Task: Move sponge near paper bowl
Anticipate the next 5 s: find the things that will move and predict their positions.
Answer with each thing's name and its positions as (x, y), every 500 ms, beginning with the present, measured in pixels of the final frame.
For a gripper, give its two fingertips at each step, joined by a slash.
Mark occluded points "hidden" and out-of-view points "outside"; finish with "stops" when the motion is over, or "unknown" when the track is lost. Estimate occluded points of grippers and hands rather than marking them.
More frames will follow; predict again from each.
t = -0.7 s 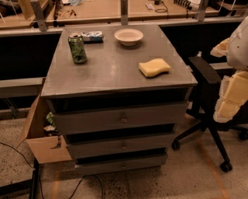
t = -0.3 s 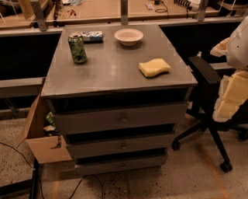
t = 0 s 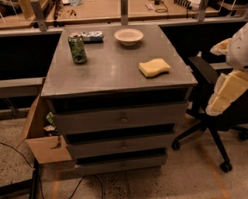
yellow sponge: (155, 68) (155, 68) (155, 68) (155, 68) (155, 68) (155, 68) (155, 68) (154, 68) (152, 66) (150, 60) (151, 48)
robot gripper: (210, 113)/(212, 51) (196, 91)/(205, 39) (181, 76)/(192, 35) (171, 72)/(183, 36) (165, 72)/(179, 38) (161, 75)/(176, 44) (156, 78)/(174, 52) (151, 76)/(165, 57) (149, 72)/(160, 58) (147, 65)/(158, 53) (146, 52)/(158, 42)

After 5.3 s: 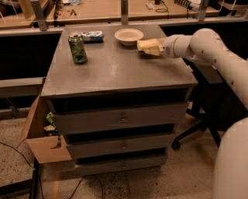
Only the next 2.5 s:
yellow sponge: (149, 45) (146, 46) (144, 47) stops
robot gripper: (144, 50)/(156, 40) (140, 50)/(153, 40) (139, 51)/(151, 41) (140, 51)/(160, 38) (141, 52)/(169, 34) (142, 52)/(175, 32)

